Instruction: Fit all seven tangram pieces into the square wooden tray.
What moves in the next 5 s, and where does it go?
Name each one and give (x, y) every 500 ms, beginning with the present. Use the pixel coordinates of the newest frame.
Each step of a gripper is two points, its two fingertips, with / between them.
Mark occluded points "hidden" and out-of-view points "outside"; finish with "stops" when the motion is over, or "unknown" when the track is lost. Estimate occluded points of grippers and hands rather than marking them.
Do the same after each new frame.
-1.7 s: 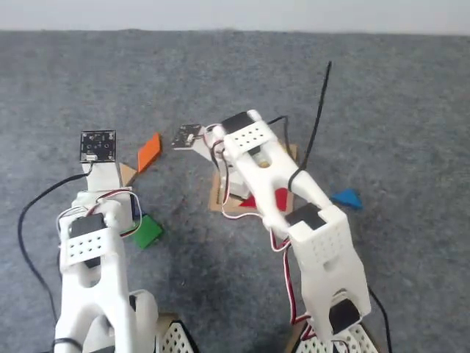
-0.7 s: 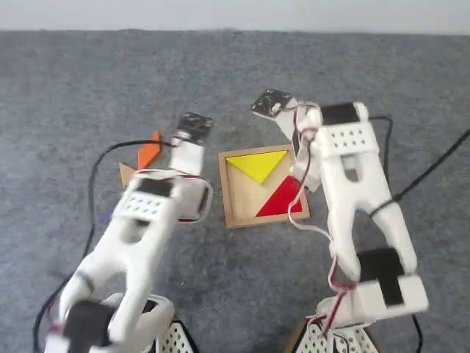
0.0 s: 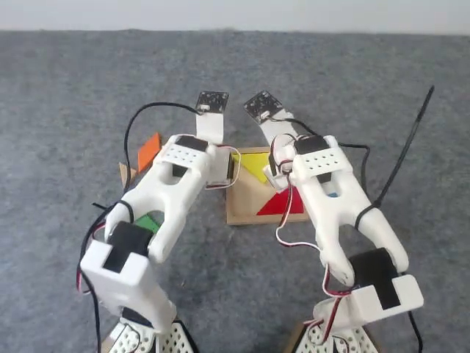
square wooden tray: (266, 185) (269, 186) (272, 186) (275, 186) (275, 186) (274, 186) (274, 186) (274, 186) (274, 187) (274, 190) (273, 194)
large yellow triangle: (264, 163) (268, 164) (272, 164) (275, 164) (275, 164) (274, 164) (274, 164) (274, 164) (274, 165) (275, 170) (276, 174)
large red triangle: (287, 199) (290, 200) (292, 201) (295, 201) (295, 201) (295, 201) (295, 201) (295, 201) (297, 202) (308, 210) (319, 218)
left gripper: (208, 179)/(228, 181) (209, 178)/(230, 179) (211, 177)/(233, 178) (217, 181)/(243, 183) (221, 181)/(249, 183) (219, 176)/(245, 179) stops
right gripper: (286, 190)/(299, 181) (286, 195)/(298, 186) (286, 199)/(298, 191) (287, 199)/(299, 191) (287, 200)/(299, 191) (289, 200)/(300, 190) (292, 198)/(304, 189) (292, 193)/(310, 189) (296, 192)/(317, 194) (302, 202)/(321, 203) (308, 211)/(326, 211)

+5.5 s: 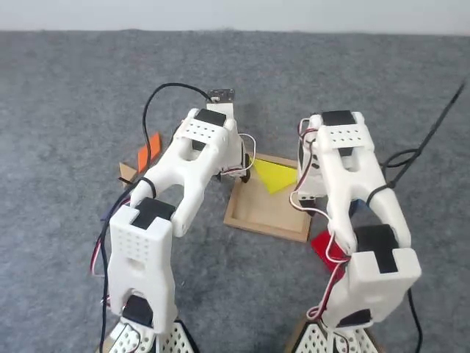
square wooden tray: (273, 195) (273, 195) (273, 195) (273, 195) (273, 195) (274, 195) (276, 196) (276, 196) (267, 191) (245, 179) (243, 174)
large yellow triangle: (276, 175) (276, 175) (276, 175) (276, 175) hidden hidden hidden (280, 176) (270, 172) (244, 159) (242, 155)
left gripper: (220, 179)/(245, 180) (220, 178)/(245, 180) (214, 179)/(240, 182) (245, 178)/(269, 187) (281, 189)/(304, 203) (281, 188)/(305, 198) (285, 180)/(310, 190) (236, 168)/(260, 176) (220, 178)/(240, 183) (202, 170)/(216, 173) (217, 154)/(233, 155)
right gripper: (311, 213)/(333, 213) (325, 223)/(350, 223) (358, 239)/(382, 243) (394, 249)/(414, 261) (393, 256)/(412, 270) (379, 252)/(399, 264) stops

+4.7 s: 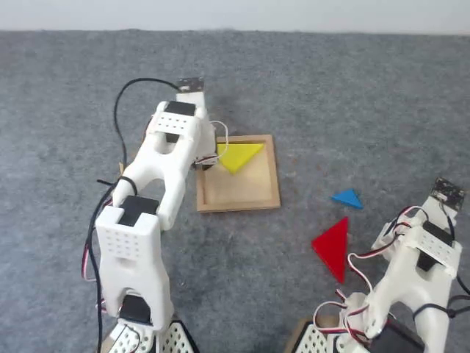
large yellow triangle: (234, 154) (243, 155) stops
large red triangle: (333, 247) (333, 247) (333, 247) (333, 247) (333, 247) (333, 247) (330, 248) (325, 251) (320, 256) stops
left gripper: (195, 167)/(206, 168) (237, 167)/(255, 171) (291, 208)/(314, 222) (307, 210)/(330, 225) (323, 212)/(346, 228) (323, 215)/(344, 231) (323, 220)/(344, 237) (312, 225)/(329, 245) (297, 231)/(310, 255) (289, 243)/(291, 269) (297, 253)/(288, 280)
right gripper: (380, 252)/(399, 264) (390, 250)/(409, 265) (417, 252)/(433, 269) (422, 253)/(438, 271) (426, 254)/(442, 272) stops

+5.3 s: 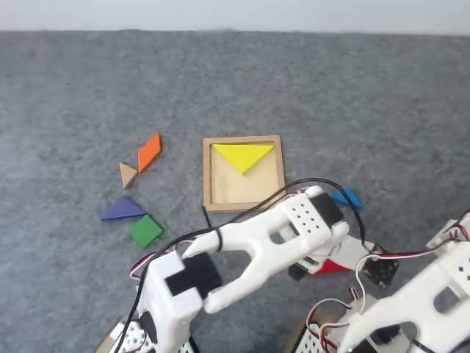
large red triangle: (318, 257) (319, 256) (319, 255) (319, 254) (316, 252) (292, 239) (287, 241) (282, 243) stops
left gripper: (305, 252)/(294, 278) (311, 250)/(301, 276) (318, 248)/(308, 274) (315, 246)/(312, 271) (311, 243)/(314, 270) (287, 229)/(295, 255) (271, 233)/(280, 258) (261, 236)/(269, 263) (270, 241)/(277, 270) (277, 245)/(279, 274) (283, 243)/(288, 273)

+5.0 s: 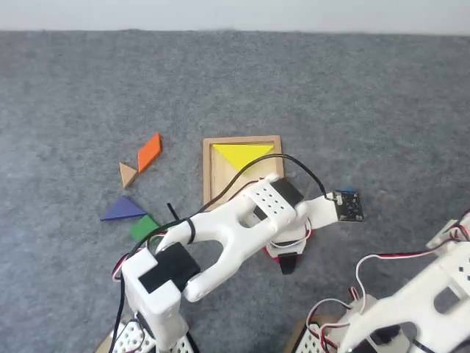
large red triangle: (282, 243) (279, 245) (275, 247) (271, 251) (264, 257) (264, 257) (264, 257) (264, 257) (264, 257) hidden (264, 257)
left gripper: (283, 243)/(288, 273) (281, 243)/(288, 270) (279, 242)/(289, 268) (274, 243)/(286, 267) (250, 241)/(264, 263) (194, 224)/(215, 237) (149, 230)/(176, 236) (145, 235)/(171, 241) (142, 230)/(167, 235) stops
right gripper: (427, 254)/(443, 273) (427, 254)/(443, 273) (427, 254)/(443, 273) (427, 254)/(443, 273) (427, 254)/(442, 272) (403, 247)/(421, 259) (314, 240)/(331, 225) (267, 264)/(270, 237) (264, 277)/(262, 248) (260, 271)/(263, 243) (283, 269)/(294, 244)

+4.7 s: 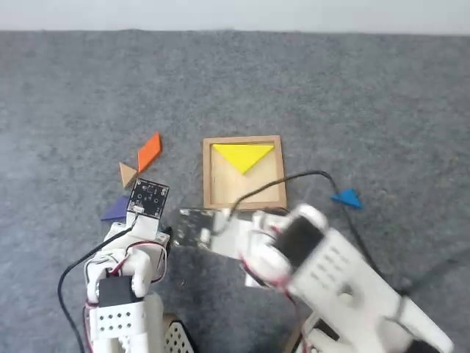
right gripper: (258, 269)/(263, 240) (300, 269)/(314, 246) (300, 266)/(318, 245) (295, 262)/(310, 240) (290, 258)/(303, 236) (283, 264)/(293, 236) (276, 271)/(282, 237) (271, 277)/(273, 238) (268, 277)/(271, 239) (264, 277)/(266, 242) (261, 276)/(262, 243)

